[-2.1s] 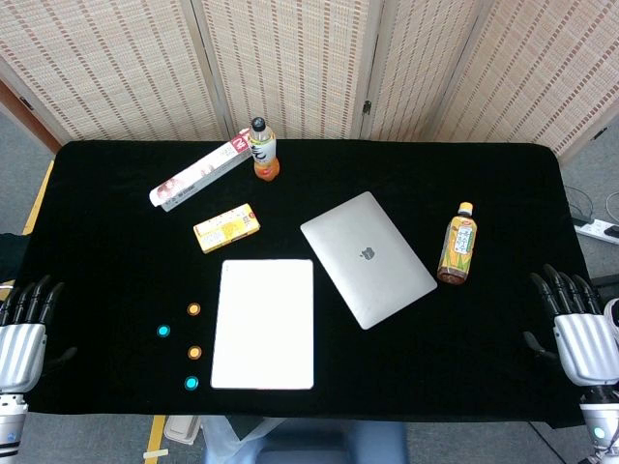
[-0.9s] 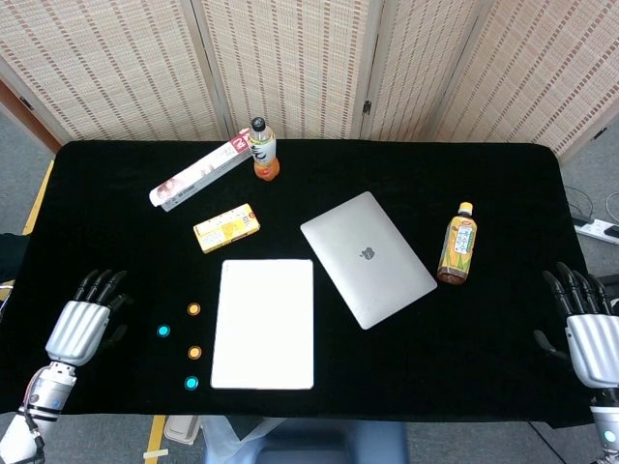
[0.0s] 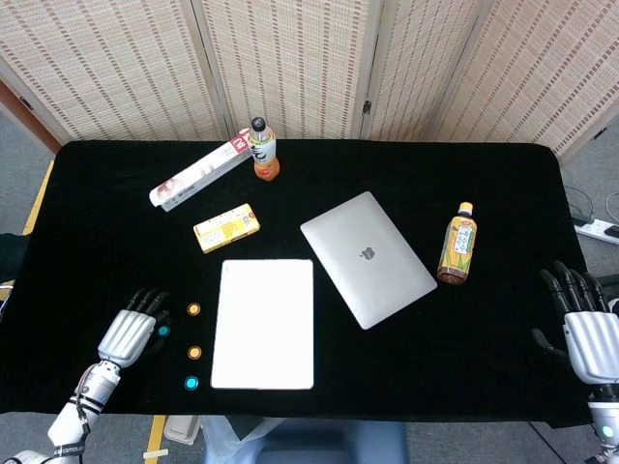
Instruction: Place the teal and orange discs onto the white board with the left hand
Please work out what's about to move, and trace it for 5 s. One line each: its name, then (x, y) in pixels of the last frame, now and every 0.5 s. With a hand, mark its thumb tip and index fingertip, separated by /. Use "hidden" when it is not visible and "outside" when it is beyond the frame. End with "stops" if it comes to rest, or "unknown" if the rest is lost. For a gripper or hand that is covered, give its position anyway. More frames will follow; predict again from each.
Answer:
teal disc: (163, 331) (163, 331) (163, 331) (169, 324) (202, 310) (239, 305) (245, 304) stops
left robot hand: (161, 341)/(168, 320) (160, 340)/(165, 322) (160, 339)/(166, 323) (167, 332)/(172, 316) (199, 319)/(205, 302) (235, 313)/(247, 291) (224, 321)/(237, 300) (202, 348)/(215, 331) (186, 380)/(200, 362) (180, 390)/(193, 373) (180, 392)/(192, 374)
right robot hand: (534, 331)/(542, 271) (534, 331)/(542, 271) (536, 331)/(544, 272) (538, 332)/(547, 272) (542, 332)/(552, 272) (547, 334)/(559, 274) (544, 333)/(554, 274) (537, 334)/(546, 275) (532, 337)/(540, 278) stops

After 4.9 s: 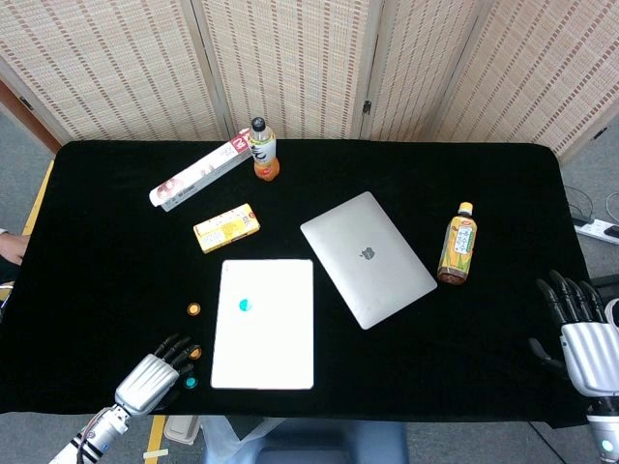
teal disc: (191, 382) (191, 383) (190, 385) (187, 381) (203, 341) (245, 316) (264, 306) (273, 309) stops
left robot hand: (179, 392)/(192, 374) (182, 392)/(196, 375) (183, 392)/(195, 376) (181, 389)/(192, 372) (198, 349)/(209, 333) (240, 323)/(251, 308) (260, 313)/(270, 300) (265, 313)/(278, 297) (237, 297)/(249, 276) (198, 310)/(207, 290) (192, 316)/(200, 297)
right robot hand: (531, 340)/(539, 281) (534, 343)/(542, 283) (536, 342)/(543, 283) (536, 343)/(544, 283) (540, 341)/(549, 282) (544, 341)/(554, 281) (542, 340)/(551, 281) (545, 341)/(556, 282) (544, 340)/(554, 280) (534, 337)/(542, 278) (534, 338)/(542, 279)

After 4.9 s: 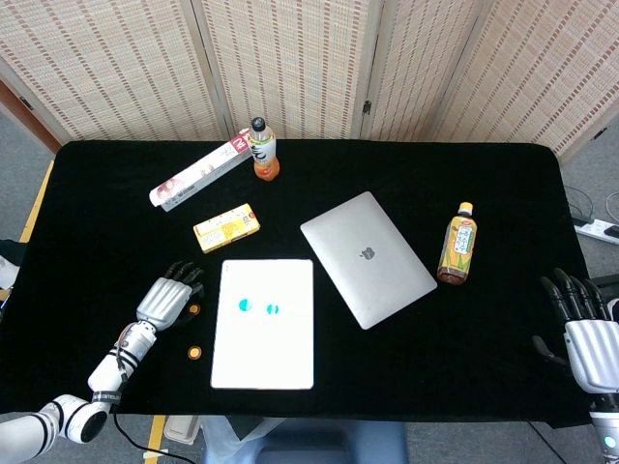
orange disc: (193, 309) (193, 309) (196, 310) (202, 311) (218, 323) (234, 335) (241, 339) stops
left robot hand: (192, 315)/(201, 296) (189, 318)/(196, 301) (192, 318)/(198, 302) (198, 318)/(205, 303) (214, 330)/(222, 315) (229, 342)/(239, 327) (235, 345)/(250, 326) (219, 347)/(234, 326) (197, 357)/(210, 337) (193, 362)/(205, 344) (192, 362)/(202, 345)

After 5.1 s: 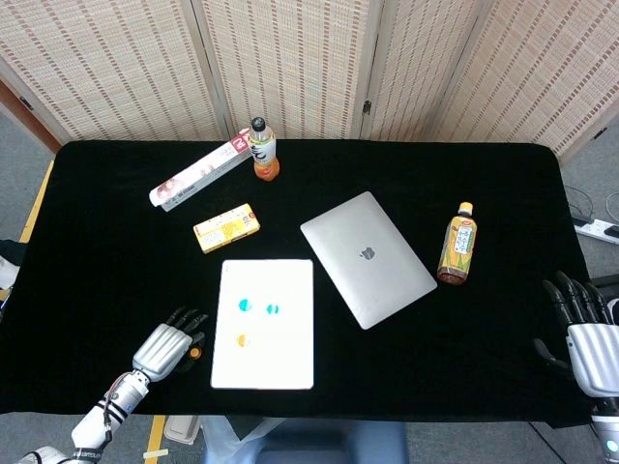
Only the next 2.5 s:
orange disc: (194, 353) (196, 348) (220, 335) (257, 336) (269, 340) (272, 340)
left robot hand: (192, 362)/(201, 345) (193, 357)/(203, 340) (217, 344)/(227, 329) (254, 343)/(265, 331) (265, 347)/(277, 335) (267, 348)/(280, 335)

